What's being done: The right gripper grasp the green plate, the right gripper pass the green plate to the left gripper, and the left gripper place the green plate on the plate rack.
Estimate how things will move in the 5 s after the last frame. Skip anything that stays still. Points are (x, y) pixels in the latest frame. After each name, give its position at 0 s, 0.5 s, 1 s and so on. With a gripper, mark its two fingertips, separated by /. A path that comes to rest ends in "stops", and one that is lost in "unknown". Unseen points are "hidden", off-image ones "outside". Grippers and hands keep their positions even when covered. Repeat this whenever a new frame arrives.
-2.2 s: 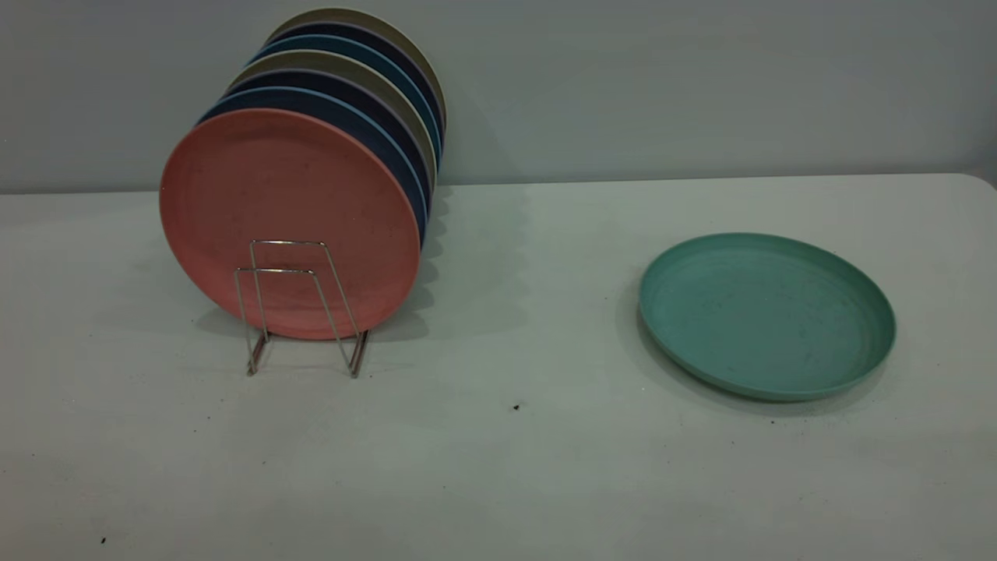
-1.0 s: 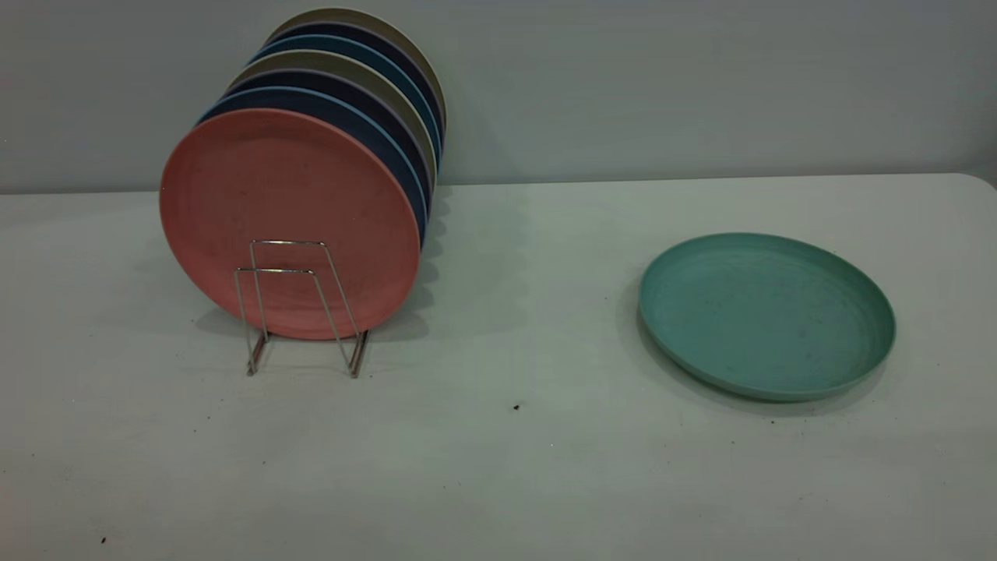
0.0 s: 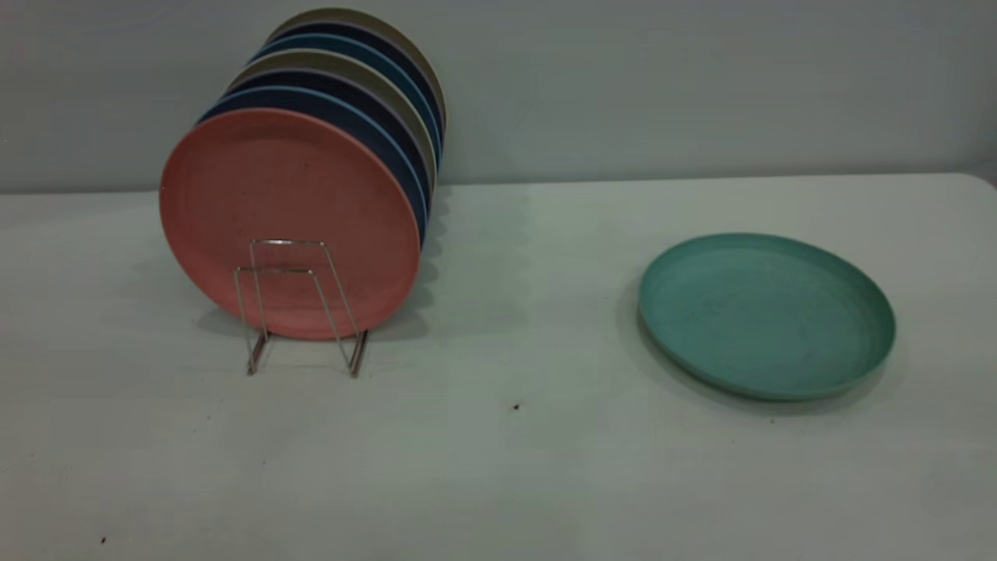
green plate: (766, 316) (766, 316) (766, 316) (766, 316) (741, 320) (697, 327) (642, 312) (587, 296) (484, 243) (311, 143) (184, 102)
robot's left gripper: outside outside/(7, 69) (272, 142)/(330, 134) (449, 232)/(506, 224) (451, 236)/(507, 229) (450, 240)/(506, 234) (449, 267)/(504, 262) (480, 262)/(491, 260) (463, 226)/(473, 227) (255, 47)/(259, 53) (168, 4)/(165, 17)
robot's right gripper: outside outside (881, 249)/(942, 265) (889, 296)/(936, 326) (857, 336)/(896, 366) (801, 339)/(803, 340) (700, 295)/(701, 296) (659, 293)/(662, 295) (680, 137)/(704, 170) outside/(876, 9) outside

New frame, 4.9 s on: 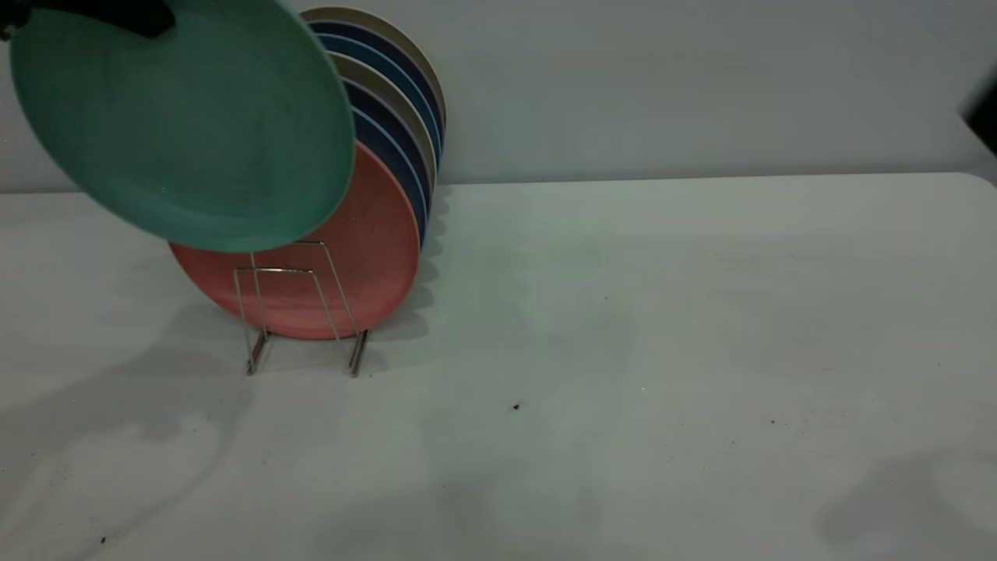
green plate: (184, 106) (190, 105) (207, 147) (226, 187) (248, 214) (269, 241) (277, 251) stops
robot's left gripper: (167, 6)/(165, 19) (182, 24)/(179, 37) (193, 47)/(190, 60) (209, 100)/(207, 112) (217, 97)/(207, 138) (191, 11)/(190, 57) outside outside outside outside outside

